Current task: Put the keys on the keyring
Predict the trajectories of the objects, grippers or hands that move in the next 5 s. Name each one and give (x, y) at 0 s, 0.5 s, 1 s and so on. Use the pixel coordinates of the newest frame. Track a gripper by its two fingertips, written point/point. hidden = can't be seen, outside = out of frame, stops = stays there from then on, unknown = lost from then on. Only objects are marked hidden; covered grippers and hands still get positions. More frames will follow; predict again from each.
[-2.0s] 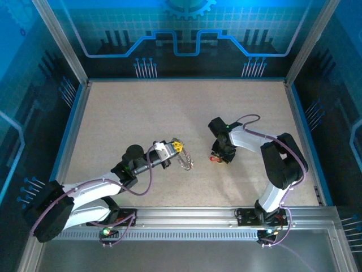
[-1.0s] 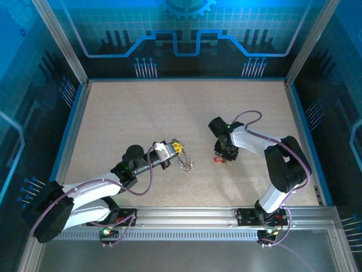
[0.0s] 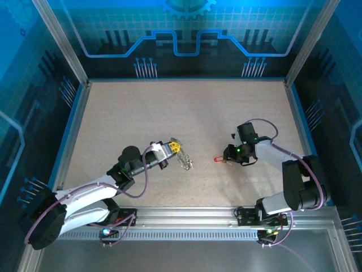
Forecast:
key with red tag: (222, 161) (222, 161) (219, 160) (215, 160) (215, 160) (212, 160) (213, 160) (215, 160) (218, 161) stops
robot's right gripper: (225, 157)/(229, 158) (223, 158)/(228, 159) (222, 158)/(224, 158) (218, 158)/(222, 158) (217, 156)/(224, 157) (215, 156)/(221, 156) (212, 155)/(218, 155) (216, 155)/(218, 155) (220, 155)/(221, 155) stops

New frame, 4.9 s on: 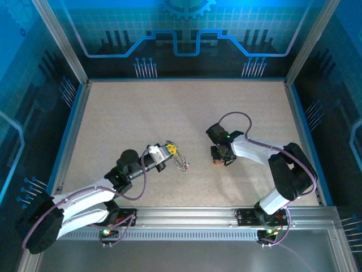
key with red tag: (219, 163) (219, 163) (219, 163) (219, 163) (219, 162) (219, 162) (205, 154) (192, 151) (186, 153) (183, 153) (183, 152)
robot's right gripper: (219, 157)/(222, 156) (220, 161)/(225, 160) (222, 159)/(226, 158) (224, 158)/(226, 158) (223, 158)/(226, 157) (224, 156)/(224, 156) (208, 150)/(208, 150) (191, 147)/(192, 147) (185, 148)/(185, 148) stops

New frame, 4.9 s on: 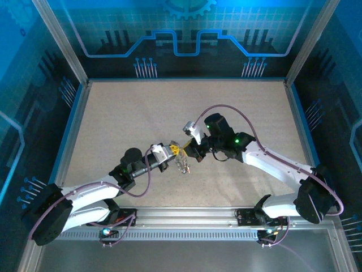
robot's left gripper: (178, 148)/(179, 149) (179, 147)/(179, 147) (179, 147)/(179, 147) (179, 147)/(179, 147) (179, 148)/(179, 148) (179, 148)/(179, 148) (179, 148)/(179, 148) (178, 147)/(178, 147) (178, 147)/(178, 148) (181, 152)/(181, 152) (184, 155)/(184, 155)
robot's right gripper: (183, 150)/(183, 150) (184, 148)/(184, 148) (184, 148)/(184, 148) (184, 148)/(184, 148) (183, 146)/(183, 146) (183, 146)/(183, 146) (183, 147)/(183, 147) (184, 147)/(184, 147) (183, 149)/(185, 145) (190, 154)/(191, 151) (190, 153)/(190, 149)

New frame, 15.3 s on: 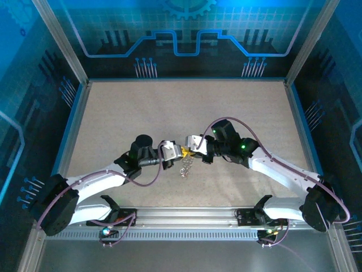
large metal keyring with clips: (187, 160) (186, 159) (185, 158) (185, 157) (183, 154) (182, 152) (186, 156) (184, 156) (183, 155) (185, 157) (186, 159)
key with red tag: (188, 157) (187, 156) (187, 156) (186, 155) (186, 151) (186, 150) (187, 151) stops
robot's left gripper: (186, 152)/(186, 152) (184, 150)/(184, 150) (184, 150)/(184, 150) (184, 149)/(184, 149) (183, 146)/(183, 146) (182, 145)/(182, 146) (182, 146)/(182, 146) (183, 148)/(183, 148) (184, 148)/(184, 148) stops
robot's right gripper: (189, 151)/(189, 151) (190, 152)/(190, 150) (189, 153)/(189, 152) (193, 158)/(195, 148) (186, 151)/(189, 144) (186, 149)/(189, 143) (189, 147)/(189, 147) (188, 152)/(188, 152) (190, 153)/(191, 148) stops

